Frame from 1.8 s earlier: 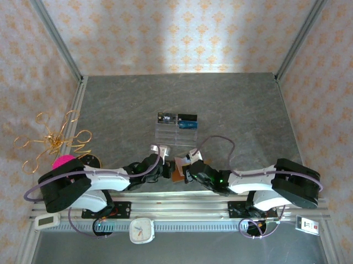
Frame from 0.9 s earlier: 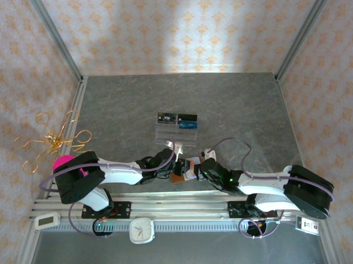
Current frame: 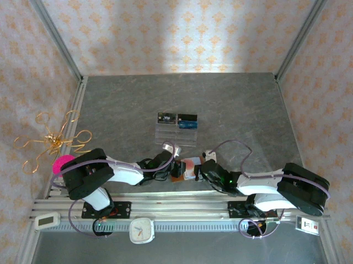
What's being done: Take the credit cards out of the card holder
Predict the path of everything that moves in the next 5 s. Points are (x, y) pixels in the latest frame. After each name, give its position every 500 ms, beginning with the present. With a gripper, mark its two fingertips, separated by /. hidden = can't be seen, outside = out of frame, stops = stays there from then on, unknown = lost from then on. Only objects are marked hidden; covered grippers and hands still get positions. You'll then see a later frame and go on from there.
red and white credit card: (188, 168) (187, 168) (185, 166) (181, 163) (187, 159) (192, 144) hidden hidden hidden hidden hidden
robot's left gripper: (182, 164)/(185, 165) (185, 163)/(187, 163) (183, 161)/(183, 161) (179, 158)/(179, 158) (185, 157)/(185, 157) (195, 139)/(195, 139) (189, 124)/(189, 124) (189, 127)/(189, 127) (190, 132)/(190, 132) stops
robot's right gripper: (196, 167)/(196, 167) (195, 167)/(195, 167) (195, 167)/(195, 167) (195, 167)/(196, 166) (202, 155)/(207, 155) (212, 154)/(218, 155) (214, 152)/(222, 153) (221, 145)/(228, 147) stops

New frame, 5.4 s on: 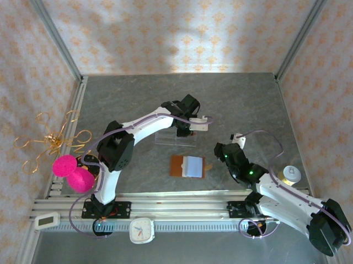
robot's left gripper: (190, 129)/(190, 133) (191, 124)/(191, 128) (190, 87)/(200, 107) (168, 125)/(188, 135) (137, 124)/(159, 123) (113, 116)/(134, 110) (100, 114)/(120, 108) (97, 124)/(117, 120) (94, 125)/(113, 119) stops
robot's right gripper: (219, 144)/(227, 146) (219, 144)/(227, 146) (213, 140)/(229, 144) (207, 134)/(225, 139) (214, 130)/(231, 137) (215, 129)/(233, 136) (217, 129)/(234, 137) (219, 128)/(237, 136) (238, 125)/(257, 132) (241, 120)/(259, 126) (242, 119)/(261, 125)

